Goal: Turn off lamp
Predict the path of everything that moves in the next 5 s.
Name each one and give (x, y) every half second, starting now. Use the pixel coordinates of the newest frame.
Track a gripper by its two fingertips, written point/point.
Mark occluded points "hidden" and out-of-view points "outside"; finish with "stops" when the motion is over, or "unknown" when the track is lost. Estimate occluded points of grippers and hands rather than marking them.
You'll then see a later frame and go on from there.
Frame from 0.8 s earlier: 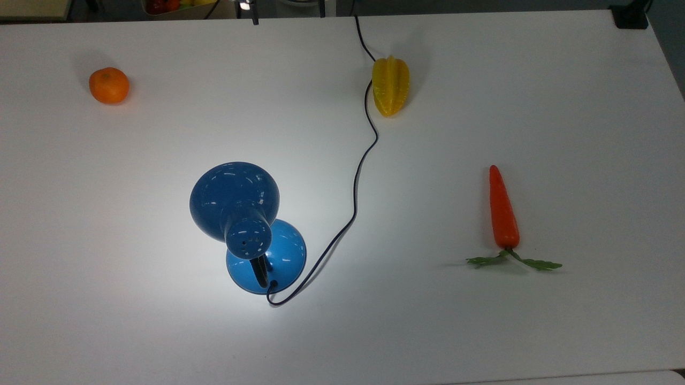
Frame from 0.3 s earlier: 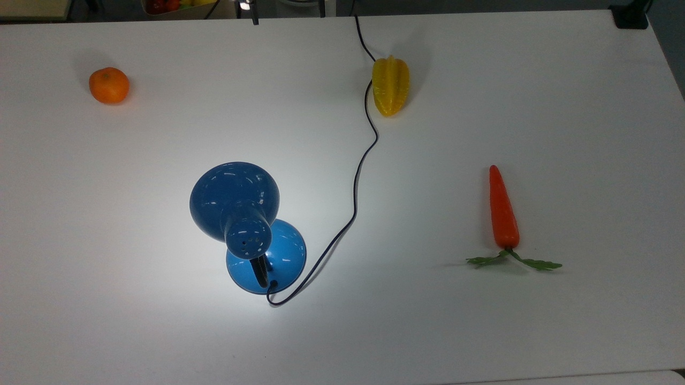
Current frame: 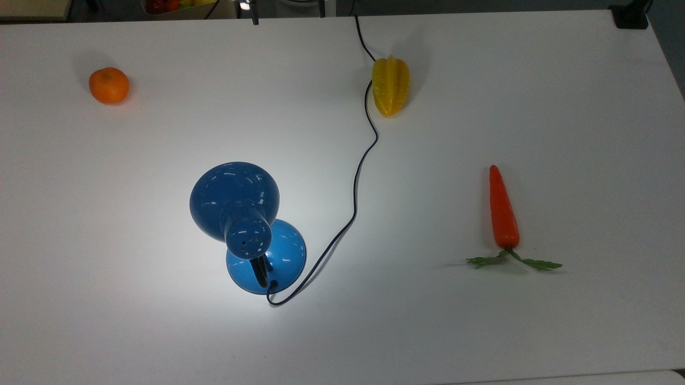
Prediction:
robot gripper: (256, 24)/(322, 16) (259, 25)/(325, 16) (260, 25)/(326, 16) (271, 30)/(317, 24) (291, 30)/(298, 30) (294, 39)/(299, 39) (284, 75)/(289, 75) (274, 110)/(280, 110) (263, 144)/(268, 144) (249, 179)/(254, 179) (242, 201)/(247, 201)

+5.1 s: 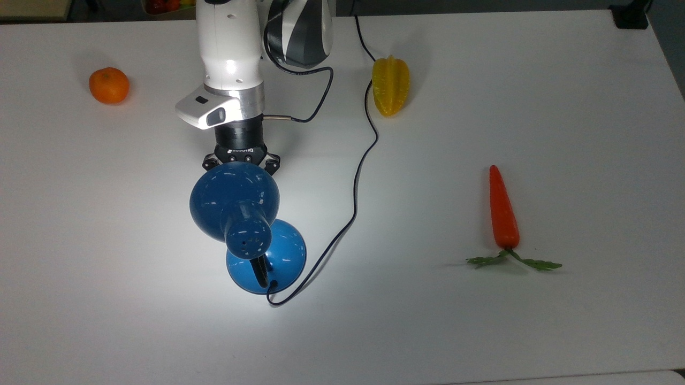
robot gripper: (241, 204)/(246, 204) (246, 217)/(251, 217) (252, 224)/(257, 224) (254, 227)/(259, 227) (254, 227)/(259, 227) (255, 228)/(260, 228) (255, 227)/(261, 227) (260, 215)/(267, 214) (255, 169)/(282, 165) (229, 102)/(285, 100) (211, 36)/(270, 46)

